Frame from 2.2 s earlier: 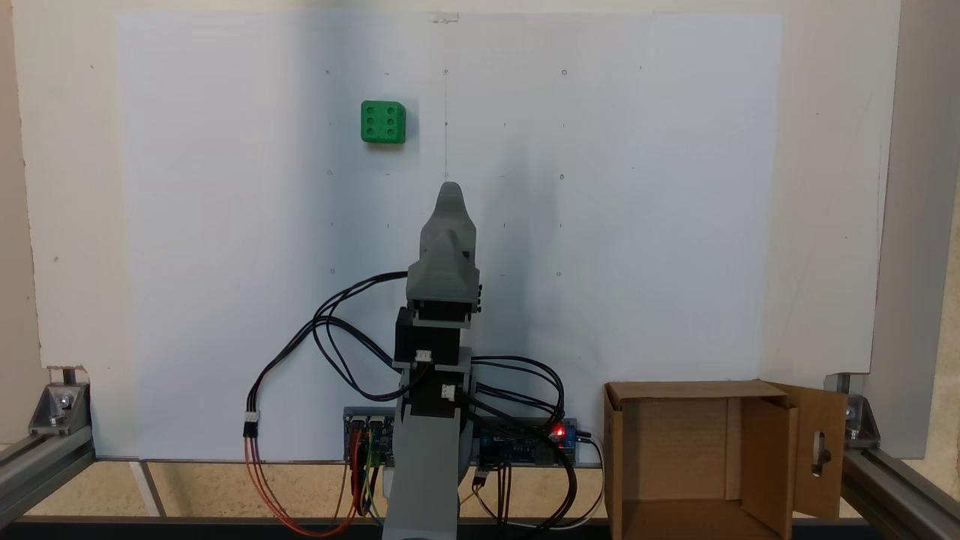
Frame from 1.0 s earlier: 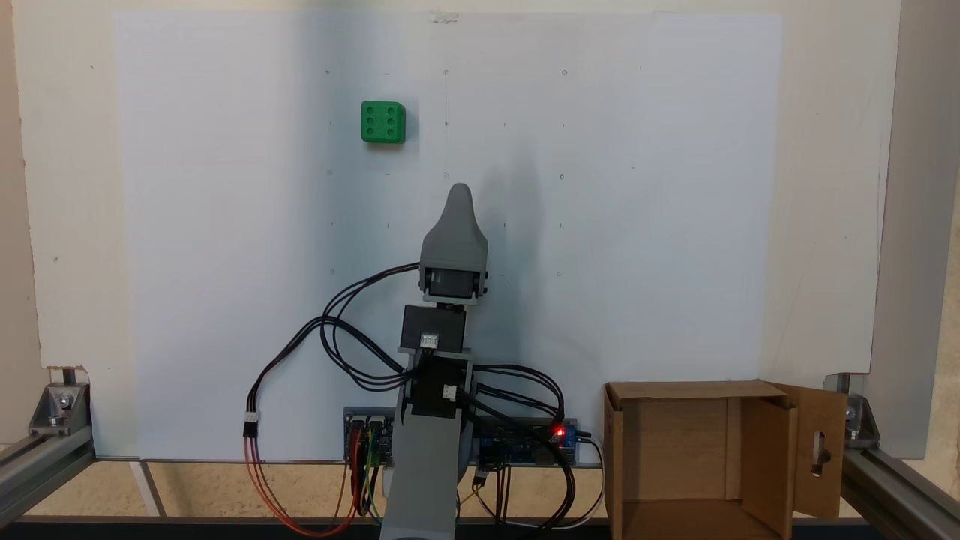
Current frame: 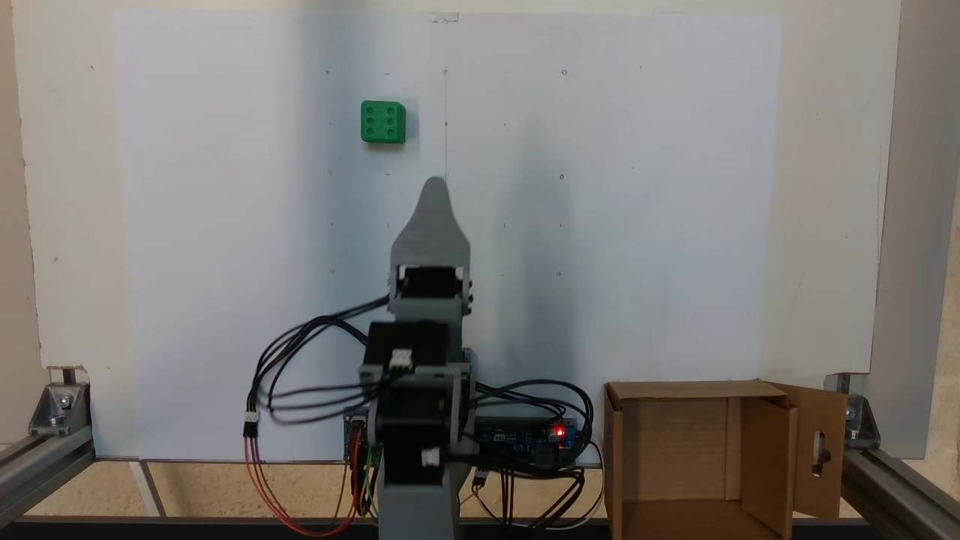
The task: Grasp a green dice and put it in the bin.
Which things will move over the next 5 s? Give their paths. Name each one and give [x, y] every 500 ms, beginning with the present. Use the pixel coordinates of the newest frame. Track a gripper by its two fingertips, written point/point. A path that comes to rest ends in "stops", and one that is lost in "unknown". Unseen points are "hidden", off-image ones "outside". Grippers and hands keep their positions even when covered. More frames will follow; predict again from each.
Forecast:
gripper: [417, 135]/[424, 178] [339, 55]/[350, 119] outside/[327, 67] outside/[334, 63] outside/[337, 62] [342, 6]/[349, 74] [349, 10]/[351, 78] [351, 11]/[352, 78] [359, 17]/[359, 81] [367, 15]/[366, 78] [370, 21]/[369, 82]

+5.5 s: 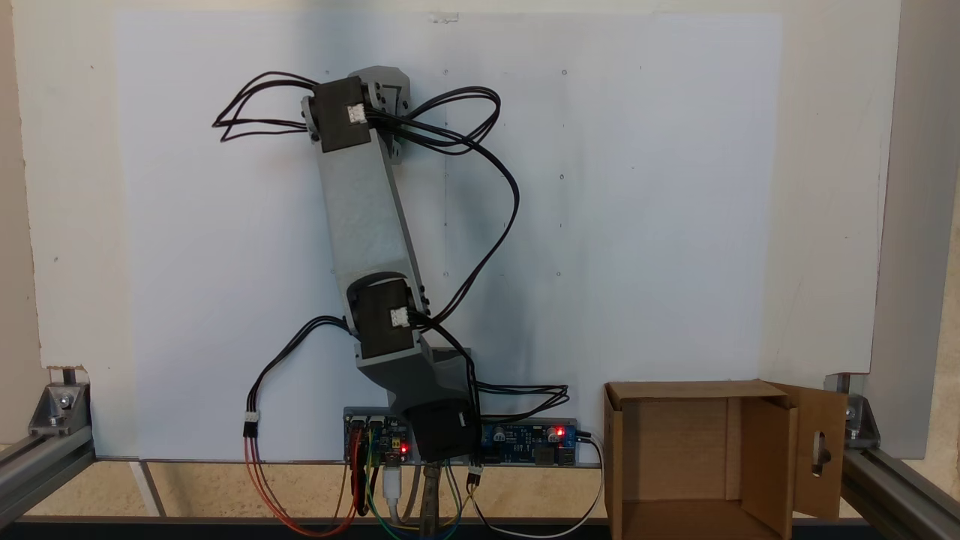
green dice: [382, 121] [387, 140] [462, 213] [586, 322] [683, 424] [681, 474] [694, 461] [702, 420] stops
gripper: [371, 21]/[370, 79] [372, 48]/[372, 77] [362, 62]/[361, 95] [600, 145]/[578, 167] [812, 433]/[775, 431] [775, 495]/[743, 494] [807, 502]/[758, 499] [888, 440]/[813, 433] [624, 111]/[588, 150] [440, 124]/[441, 134] [422, 155]/[427, 133]

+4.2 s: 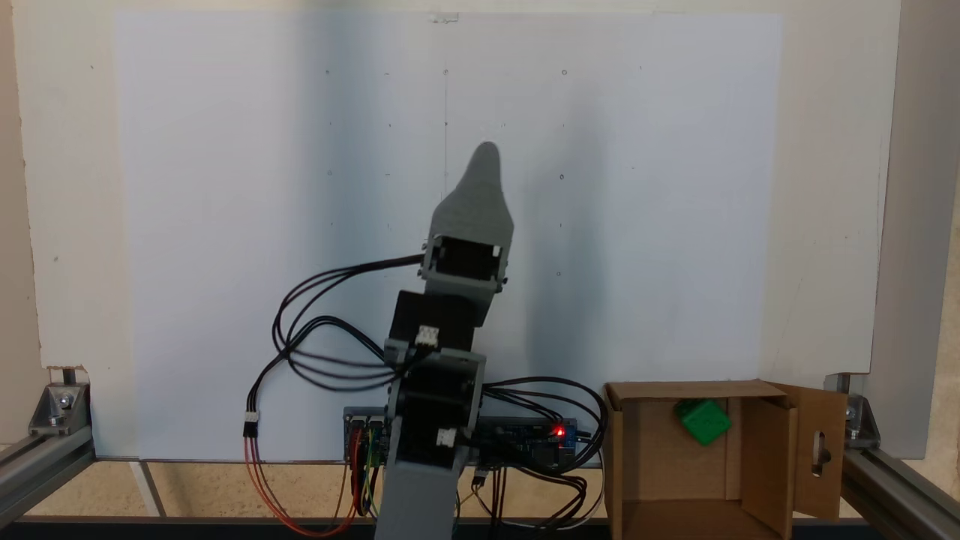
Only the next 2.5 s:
gripper: [485, 107]/[477, 138] [435, 136]/[438, 131] [409, 169]/[415, 144] [418, 240]/[422, 200] [410, 322]/[420, 257] [408, 326]/[420, 259]

